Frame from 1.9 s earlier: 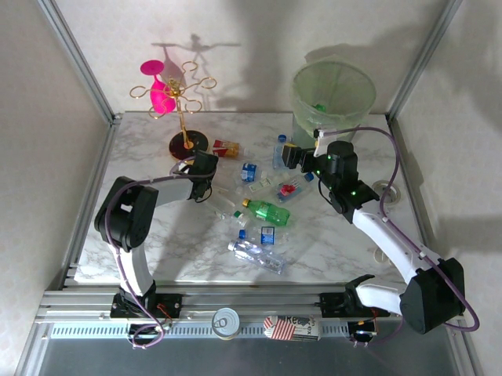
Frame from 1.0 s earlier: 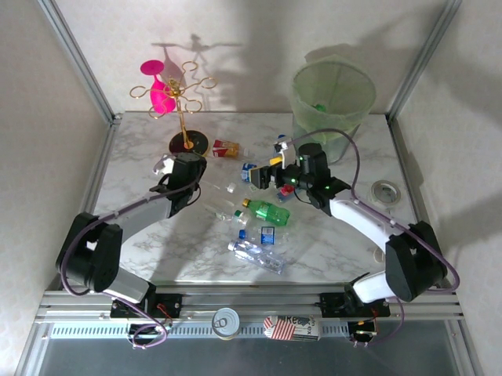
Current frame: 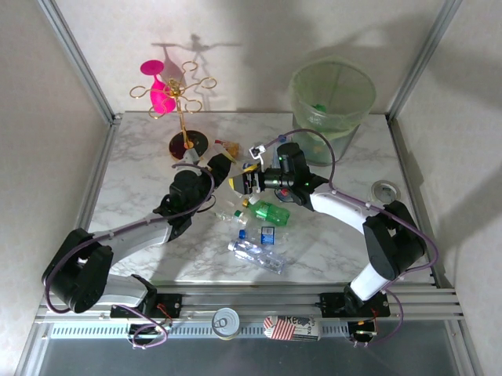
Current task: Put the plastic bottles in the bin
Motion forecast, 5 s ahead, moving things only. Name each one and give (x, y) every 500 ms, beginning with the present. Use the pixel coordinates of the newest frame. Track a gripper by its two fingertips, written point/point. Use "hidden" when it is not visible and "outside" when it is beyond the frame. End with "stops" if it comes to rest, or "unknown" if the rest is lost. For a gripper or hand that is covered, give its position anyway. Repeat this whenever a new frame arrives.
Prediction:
clear bottle with white cap: (230, 170) (251, 145) (272, 120) (297, 96) (326, 72) (325, 92) (324, 115) hidden hidden hidden hidden
robot's left gripper: (221, 165)/(228, 156) (215, 167)/(226, 154) (181, 173)/(192, 156) (189, 183)/(202, 166) (194, 185)/(208, 169) (196, 184)/(210, 168) (198, 186)/(211, 170) (207, 196)/(224, 182) (211, 200)/(228, 185) (210, 199)/(229, 184) (207, 207)/(227, 193)
robot's right gripper: (230, 181)/(241, 174) (231, 179)/(240, 174) (253, 155)/(265, 151) (303, 87)/(320, 86) (316, 84)/(333, 84) (314, 86)/(344, 85) (321, 75)/(355, 74) (309, 107)/(337, 105) (289, 146)/(314, 146) (285, 154)/(312, 157) (283, 154)/(311, 155)

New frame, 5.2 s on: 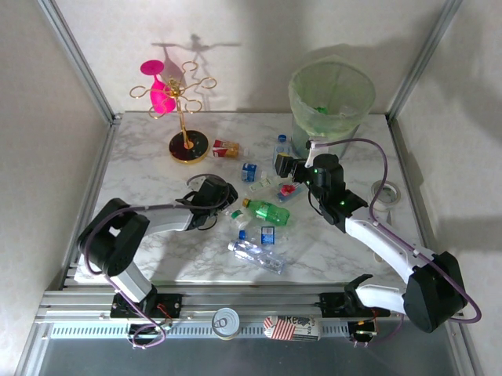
clear bottle with green-white label: (228, 208) (223, 196) (217, 183) (214, 177) (215, 176) (217, 172) (240, 155) (288, 101) (315, 83) (325, 93) (326, 114)
robot's left gripper: (210, 206)/(230, 192) (214, 202)/(226, 194) (207, 178)/(218, 168) (206, 170)/(214, 160) (207, 168)/(214, 158) (206, 170)/(217, 154) (176, 175)/(187, 157) (185, 185)/(197, 168) (193, 185)/(205, 168) (194, 184)/(206, 167) (195, 176)/(208, 160)
robot's right gripper: (281, 155)/(308, 155) (276, 159)/(302, 156) (250, 176)/(271, 167) (228, 189)/(243, 180) (224, 193)/(233, 187) (224, 191)/(230, 187) (241, 174)/(248, 171) (280, 116)/(291, 113) (318, 88)/(331, 88) (316, 98)/(334, 99) (314, 87)/(341, 85)

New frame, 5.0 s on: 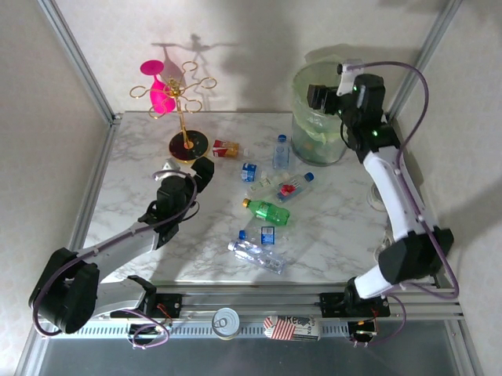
bluish clear bottle with white cap: (258, 256) (258, 256) (258, 256) (258, 256) (258, 256) (256, 257) (255, 239) (265, 178) (311, 107) (335, 85) (335, 84)
robot's left gripper: (196, 176)/(208, 160) (201, 177)/(214, 161) (198, 177)/(211, 161) (199, 177)/(211, 160) (199, 177)/(212, 160) (198, 177)/(211, 160) (191, 175)/(204, 157) (185, 173)/(199, 155) (210, 174)/(228, 161) (222, 176)/(241, 166) (222, 176)/(241, 166)
robot's right gripper: (313, 87)/(340, 86) (256, 167)/(277, 153) (227, 245)/(243, 227) (237, 261)/(255, 240) (249, 266)/(263, 246) (253, 265)/(260, 250) (246, 253)/(253, 241) (253, 176)/(263, 169) (303, 105)/(314, 104) (332, 80)/(343, 81) (326, 83)/(338, 85)

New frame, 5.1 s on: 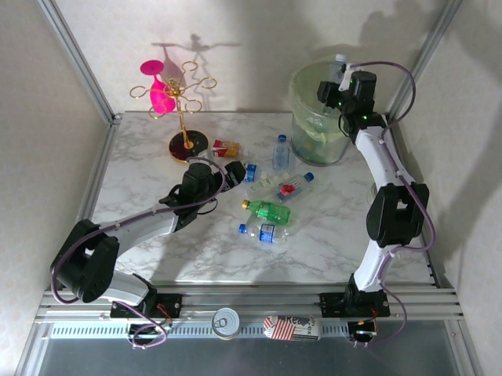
bluish clear bottle with white cap: (333, 85) (322, 105) (318, 107) stops
bottle with blue label and blue cap: (264, 233) (264, 233) (264, 233) (264, 233) (263, 232) (263, 231) (262, 230) (258, 218) (275, 146) (326, 85) (328, 95)
robot's left gripper: (222, 176)/(241, 166) (220, 175)/(240, 165) (212, 171)/(231, 159) (189, 186)/(203, 169) (192, 189)/(205, 171) (197, 187)/(211, 170) (197, 187)/(211, 170) (197, 187)/(211, 170) (199, 181)/(213, 166) (217, 172)/(238, 164) (224, 180)/(246, 176)
robot's right gripper: (324, 86)/(339, 88) (323, 72)/(351, 76) (276, 126)/(302, 119) (242, 210)/(262, 196) (246, 242)/(266, 227) (256, 245)/(274, 226) (264, 243)/(273, 230) (249, 229)/(258, 219) (267, 152)/(279, 147) (316, 88)/(329, 89) (326, 76)/(338, 78)

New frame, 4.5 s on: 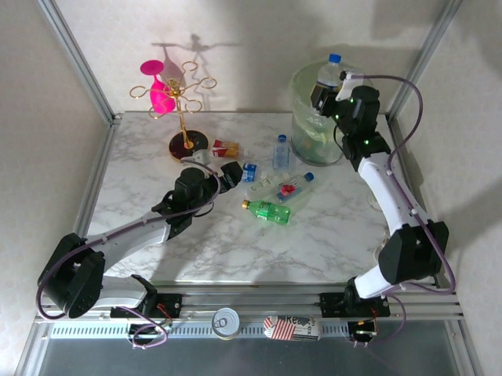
bottle with blue label and blue cap: (326, 85) (328, 95) (329, 105) (331, 114) stops
green bottle with yellow cap: (267, 211) (267, 211) (267, 211) (267, 211) (271, 214) (269, 221) (267, 227) (267, 231) (267, 227) (276, 214) (281, 193)
robot's left gripper: (217, 172)/(238, 165) (224, 180)/(246, 176) (230, 182)/(253, 179) (245, 180)/(268, 183) (266, 200)/(288, 211) (262, 208)/(285, 220) (260, 212)/(283, 225) (252, 224)/(274, 238) (254, 224)/(272, 236) (261, 227)/(273, 235) (275, 187)/(289, 193)
robot's right gripper: (317, 87)/(329, 89) (326, 76)/(338, 79) (320, 73)/(346, 80) (312, 107)/(338, 109) (305, 160)/(327, 165) (303, 161)/(325, 167) (302, 161)/(325, 167) (303, 160)/(325, 166) (303, 163)/(325, 169) (304, 163)/(326, 169) (296, 147)/(315, 147)

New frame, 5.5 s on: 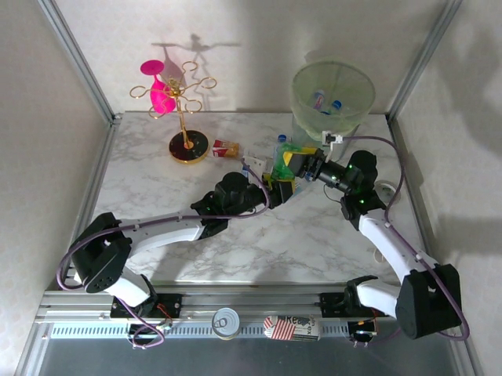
green bottle with yellow cap: (282, 167) (285, 168) (308, 128) (337, 92) (335, 99) (333, 110) stops
robot's left gripper: (282, 177)/(293, 182) (281, 181)/(296, 187) (252, 170)/(275, 175) (212, 178)/(234, 174) (207, 179)/(230, 174) (207, 177)/(231, 172) (213, 178)/(237, 175) (226, 180)/(248, 179) (257, 177)/(281, 180) (252, 183)/(275, 189) (251, 190)/(270, 196)
robot's right gripper: (285, 155)/(294, 151) (282, 158)/(287, 156) (305, 108)/(315, 105) (342, 72)/(355, 76) (333, 75)/(354, 84) (340, 72)/(367, 81) (302, 114)/(329, 117) (292, 152)/(317, 153) (294, 178)/(320, 183) (302, 180)/(328, 185) (298, 177)/(324, 181)

